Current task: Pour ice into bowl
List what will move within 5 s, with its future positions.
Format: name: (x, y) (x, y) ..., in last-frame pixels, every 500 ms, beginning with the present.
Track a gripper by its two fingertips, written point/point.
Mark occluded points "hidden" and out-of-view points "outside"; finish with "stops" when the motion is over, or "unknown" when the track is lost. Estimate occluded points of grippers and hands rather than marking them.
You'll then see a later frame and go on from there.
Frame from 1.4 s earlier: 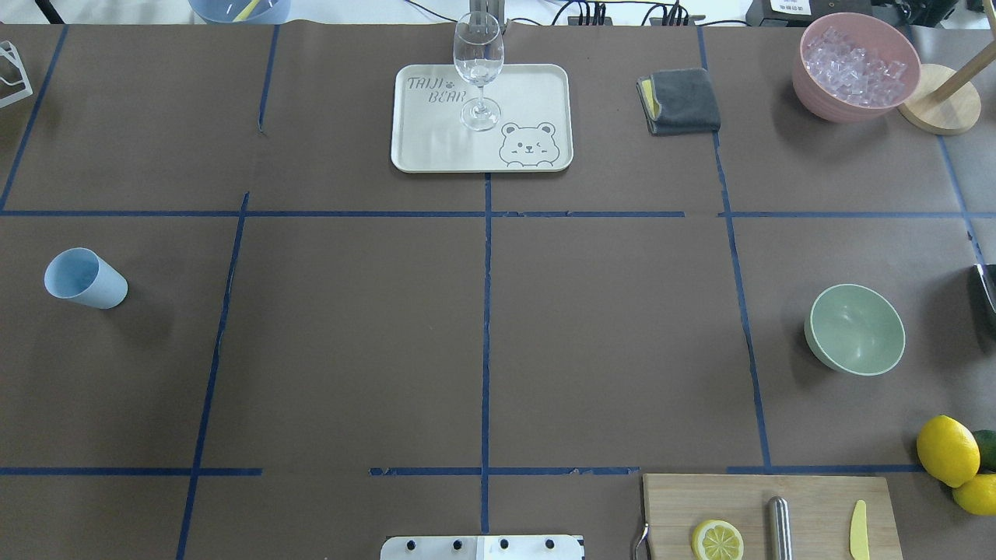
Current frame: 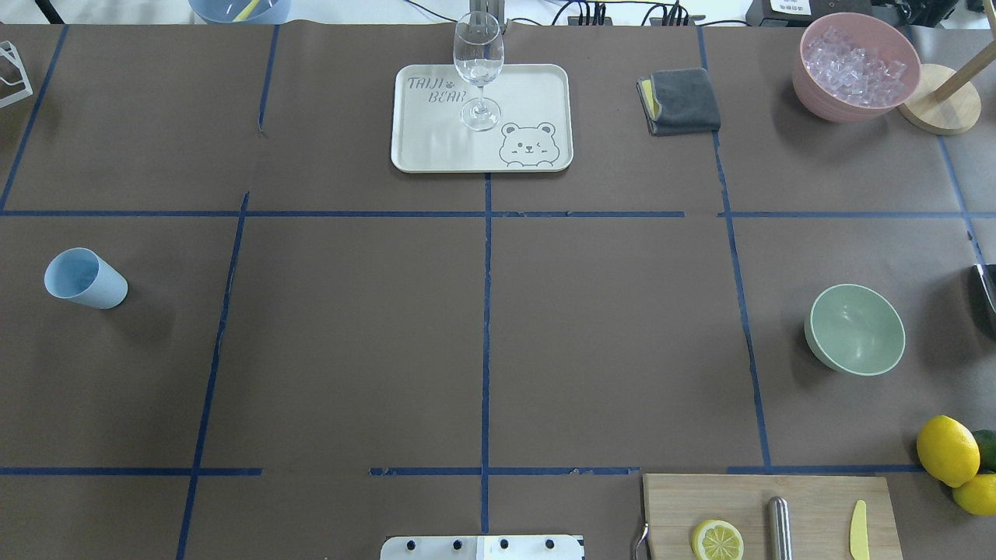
green bowl: (854, 330) (854, 330) (854, 330) (854, 330) (854, 330) (853, 334) (830, 315) (748, 265) (583, 250) (487, 264) (463, 279)
robot's right gripper: outside outside (932, 251)/(984, 237) (895, 316)/(944, 309) (874, 337)/(909, 331) (885, 337)/(890, 336) (868, 314)/(872, 313) (790, 264)/(793, 263) (618, 256)/(621, 256) (511, 271)/(514, 271) (505, 290)/(508, 291)

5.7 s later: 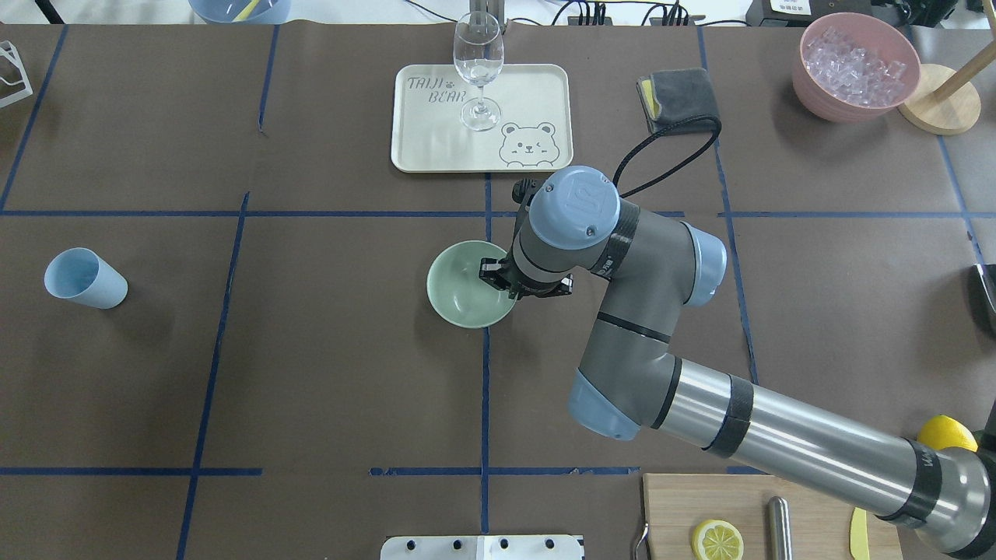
robot's left gripper: outside outside outside outside outside outside/(10, 143) outside/(32, 173) outside/(20, 221) (16, 218)/(62, 240) outside/(54, 234) (10, 235)/(72, 249)
robot's right gripper: (513, 293)/(516, 294) (510, 282)/(543, 288) (536, 238)/(595, 240) (639, 159)/(703, 154) (766, 133)/(828, 121) (874, 153)/(935, 138) (942, 169)/outside (954, 169)/outside (958, 169)/outside stops

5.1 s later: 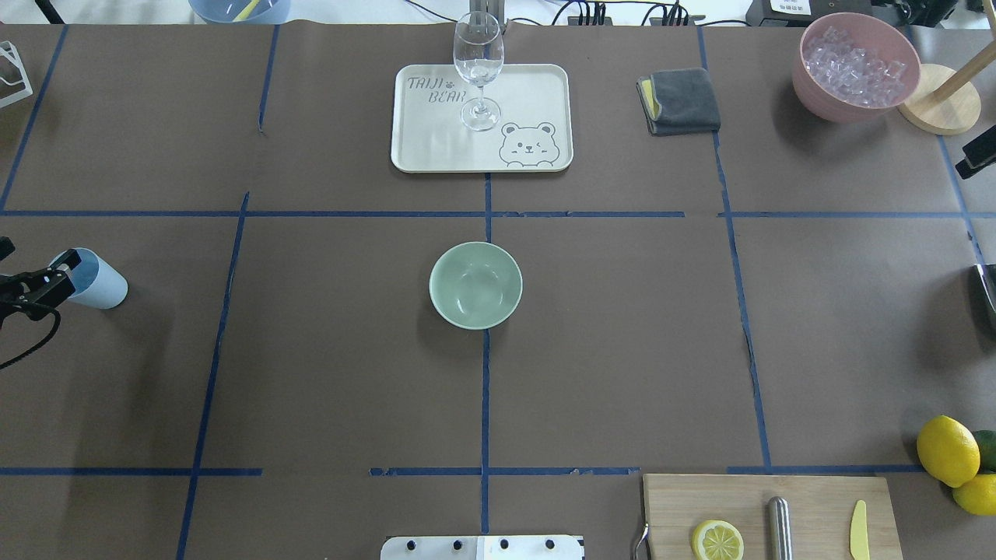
light blue cup: (86, 278) (86, 278) (86, 278) (87, 277) (87, 276) (87, 276) (87, 275) (86, 272) (85, 269) (82, 263) (88, 256)
robot's left gripper: (14, 242)/(76, 254) (22, 267)/(84, 275) (41, 279)/(102, 285) (53, 286)/(114, 293) (60, 289)/(121, 297) (66, 293)/(125, 301) (53, 280)/(114, 287) (58, 273)/(118, 279) (71, 267)/(130, 272) (60, 257)/(120, 262) (72, 256)/(120, 259)

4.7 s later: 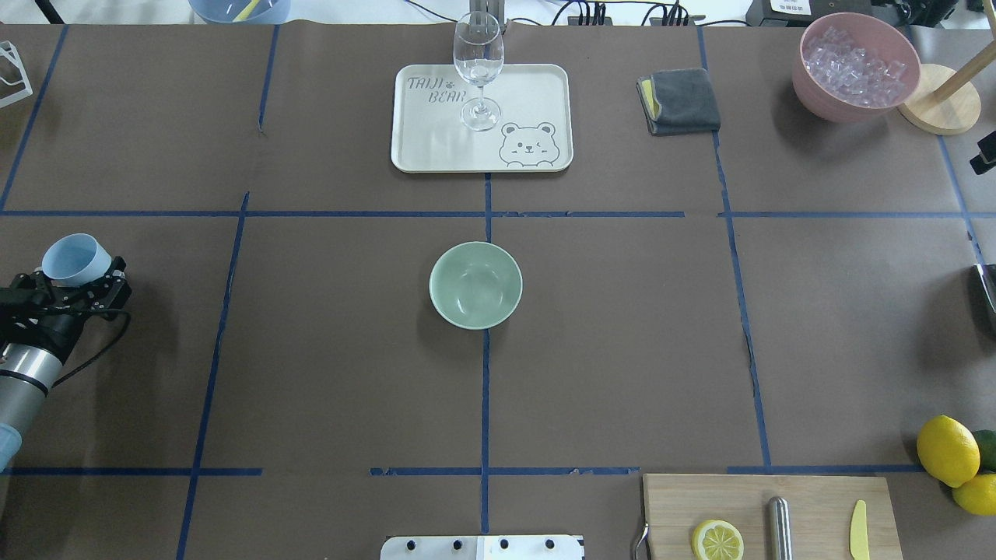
light blue cup: (82, 263) (92, 253) (115, 238) (200, 204) (292, 177) (346, 181) (388, 193) (396, 196) (404, 198) (406, 208) (406, 220)
portion of ice cubes: hidden hidden hidden hidden (293, 182) (344, 186) (389, 202) (418, 216) (446, 230) (462, 253) (473, 281)
robot's left gripper: (62, 258)/(121, 262) (81, 255)/(125, 259) (100, 230)/(144, 241) (206, 184)/(250, 204) (284, 152)/(329, 175) (330, 161)/(371, 187) (377, 168)/(406, 200) (395, 169)/(405, 201) (415, 167)/(403, 196) (419, 194)/(398, 218) (419, 198)/(397, 221)
robot's right gripper: (977, 168)/outside (979, 167)/outside (994, 171)/outside outside outside outside outside outside outside outside outside

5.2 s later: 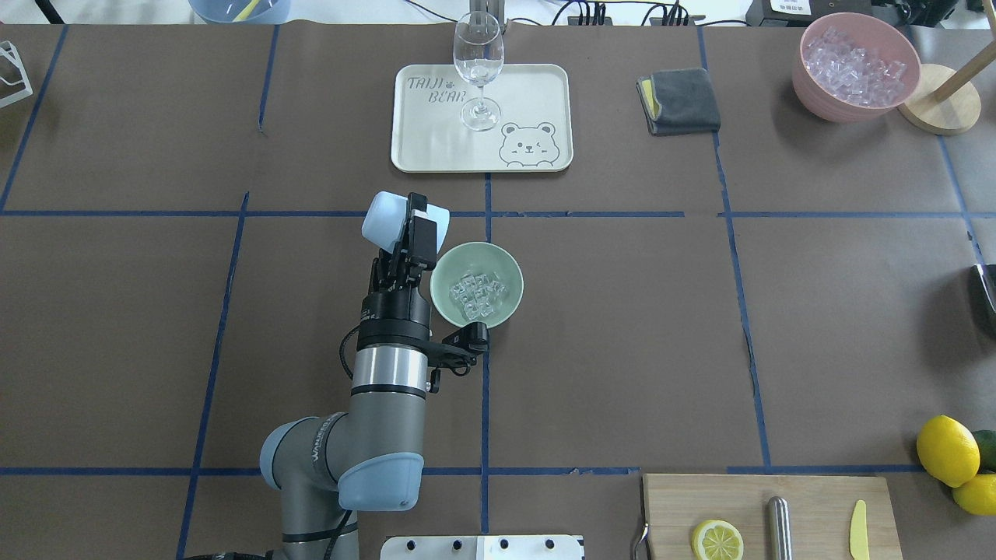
light blue cup: (406, 226) (395, 191) (390, 153) (293, 97) (182, 105) (87, 135) (26, 166) (57, 202) (90, 235) (105, 256) (109, 266)
robot's left gripper: (418, 196)/(397, 220) (406, 158)/(395, 188) (382, 113)/(395, 157) (289, 73)/(315, 120) (181, 84)/(215, 124) (78, 137)/(118, 168) (18, 155)/(61, 171) (57, 197)/(99, 204) (92, 229)/(134, 234) (104, 251)/(145, 258) (106, 258)/(147, 265)

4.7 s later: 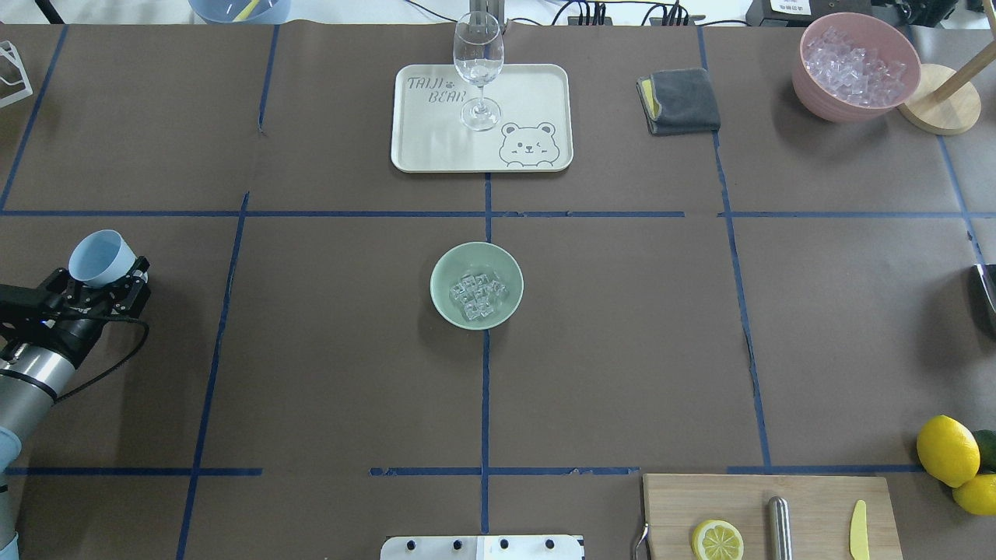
robot's left gripper: (105, 255)/(145, 261) (104, 259)/(148, 266) (91, 259)/(147, 269) (69, 245)/(127, 257) (60, 223)/(121, 243) (58, 189)/(116, 222) (8, 151)/(66, 190) outside outside outside outside
robot's right gripper: outside outside outside outside outside outside outside outside outside (977, 185)/outside (804, 214)/(866, 201)

